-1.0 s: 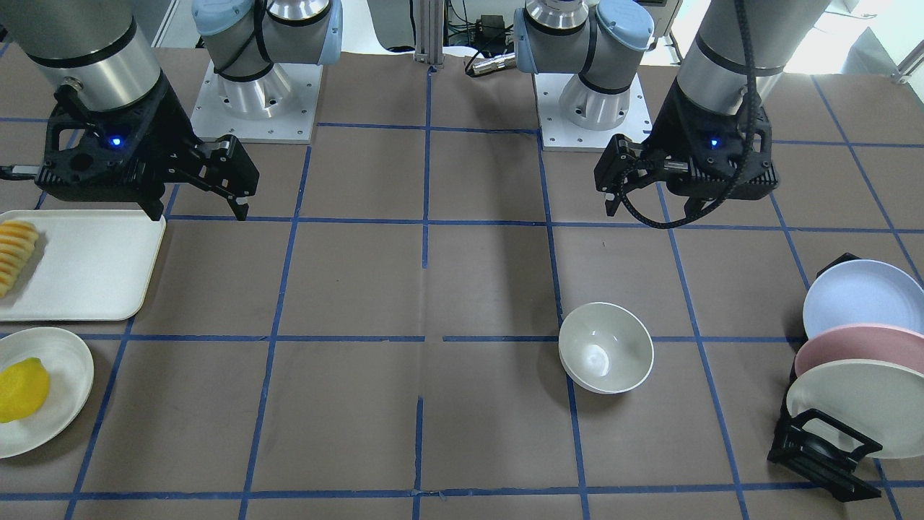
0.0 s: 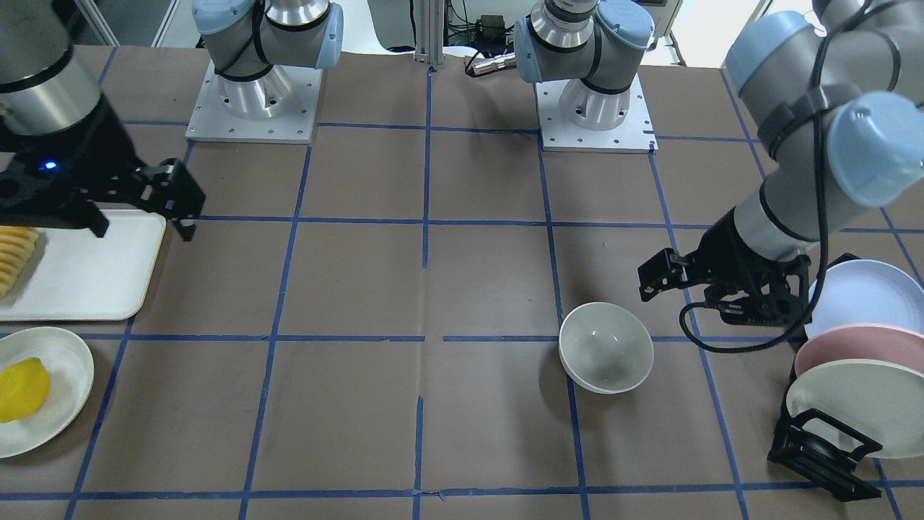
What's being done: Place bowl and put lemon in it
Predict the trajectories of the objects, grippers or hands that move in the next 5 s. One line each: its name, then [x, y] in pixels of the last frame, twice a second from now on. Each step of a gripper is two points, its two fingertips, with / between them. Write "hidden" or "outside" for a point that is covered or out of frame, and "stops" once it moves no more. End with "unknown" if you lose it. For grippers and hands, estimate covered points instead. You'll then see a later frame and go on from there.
white bowl: [606, 347] [606, 347] [606, 347] [604, 345] [592, 342] [511, 338] [431, 334] [422, 336] stops
yellow lemon: [20, 390] [20, 390] [20, 390] [20, 390] [20, 390] hidden hidden hidden hidden [339, 286] [406, 303]
robot's left gripper: [703, 297]/[644, 294] [681, 350]/[630, 347] [663, 352]/[616, 350] [638, 356]/[632, 356] [633, 347]/[633, 347] [543, 344]/[543, 344] [467, 337]/[467, 337] [483, 348]/[455, 348] [552, 323]/[493, 318] [645, 250]/[579, 246] [666, 196]/[598, 191]
robot's right gripper: [189, 235]/[109, 231] [31, 280]/outside outside [20, 371]/outside [44, 382]/outside [33, 380]/outside outside [31, 266]/outside [219, 279]/[171, 280] [380, 273]/[336, 272] [430, 302]/[390, 301]

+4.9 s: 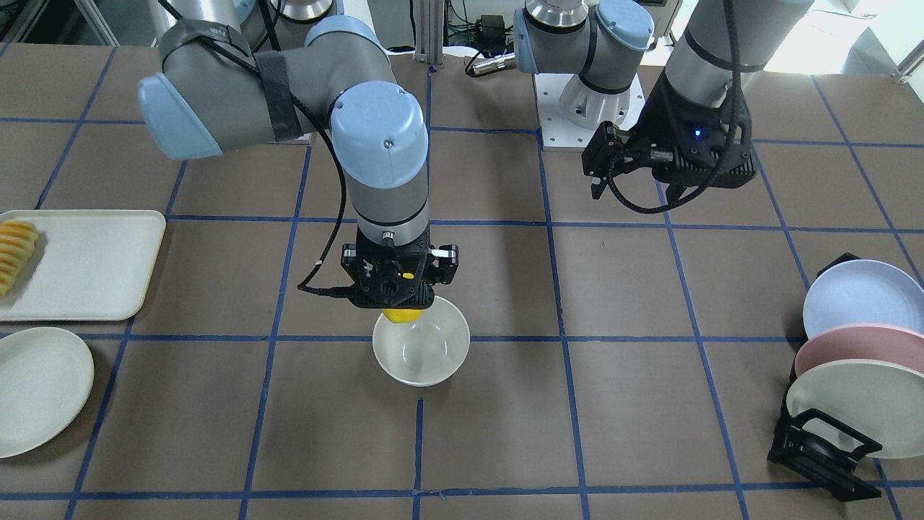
yellow lemon: [404, 298] [409, 317] [413, 336] [414, 344] [409, 342] stops
robot's left gripper: [664, 201]/[596, 196] [674, 198]/[605, 194] [677, 196]/[608, 193] stops
robot's right gripper: [425, 291]/[384, 290] [435, 331]/[398, 331] [435, 333]/[399, 333] [445, 328]/[390, 328] [431, 255]/[364, 255] [386, 209]/[314, 207] [273, 211]/[196, 207] [266, 205]/[189, 202] stops

